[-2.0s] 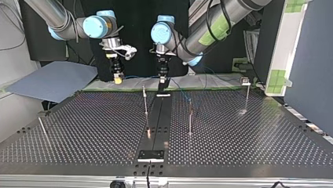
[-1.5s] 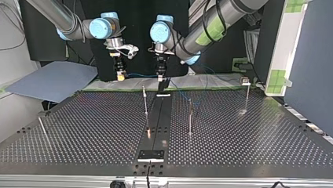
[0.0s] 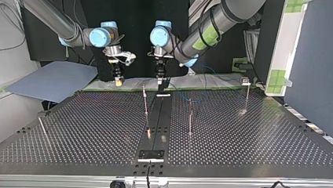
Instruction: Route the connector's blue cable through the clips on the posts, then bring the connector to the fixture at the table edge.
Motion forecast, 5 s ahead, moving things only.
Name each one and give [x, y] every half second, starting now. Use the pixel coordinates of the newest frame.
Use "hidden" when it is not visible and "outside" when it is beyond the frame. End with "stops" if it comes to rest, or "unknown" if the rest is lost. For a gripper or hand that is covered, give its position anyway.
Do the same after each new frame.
yellow connector: [119, 83] [116, 89] [111, 91] [110, 92] stops
robot's left gripper: [160, 84] [159, 87] [158, 89] [156, 91] [156, 91] [156, 85] [154, 80] [149, 80] [149, 85] [155, 91] [160, 95]
robot's right gripper: [120, 82] [118, 87] [114, 90] [112, 91] stops

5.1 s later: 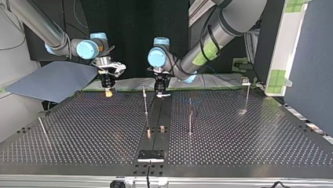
yellow connector: [109, 94] [107, 96] [105, 97] [103, 98] [104, 99] [105, 101] [106, 102] stops
robot's left gripper: [160, 97] [161, 102] [163, 104] [161, 103] [160, 108] [161, 108] [162, 108] [162, 108] [161, 108] [162, 106] [158, 98]
robot's right gripper: [111, 93] [109, 94] [107, 96] [105, 98] [106, 98] [108, 99] [107, 103] [108, 105] stops

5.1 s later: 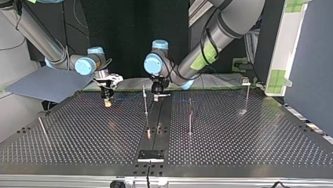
robot's left gripper: [157, 98] [153, 88] [146, 78] [147, 80] [149, 81] [150, 79] [148, 79] [157, 73] [156, 67] [163, 64] [173, 56]

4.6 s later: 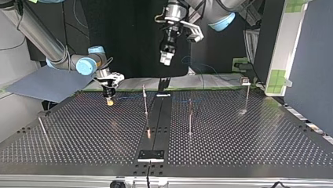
yellow connector: [110, 103] [111, 103] [112, 103] [110, 103] [100, 105] [89, 109] [70, 114] [55, 118] [53, 115] [51, 111] [49, 108]
thin blue cable: [177, 100] [177, 100] [177, 100] [177, 100] [174, 99] [170, 99] [165, 98] [160, 97] [160, 96] stops
robot's left gripper: [165, 63] [175, 54] [182, 44] [184, 45] [179, 44] [184, 41] [185, 43] [186, 43] stops
robot's right gripper: [112, 101] [113, 101] [114, 101] [113, 101] [103, 103] [94, 107] [77, 113] [54, 115] [42, 104] [56, 102] [52, 107]

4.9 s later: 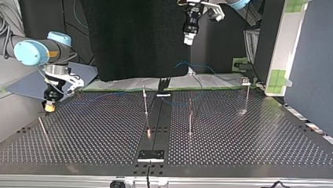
yellow connector: [50, 108] [46, 106] [44, 110] [44, 112] [46, 111] [41, 110] [39, 110] [41, 111] stops
robot's left gripper: [188, 43] [191, 43] [193, 44] [193, 43] [194, 43] [195, 43] stops
robot's right gripper: [53, 106] [49, 104] [46, 108] [46, 111] [51, 109] [44, 108] [40, 110] [44, 110] [45, 111] stops

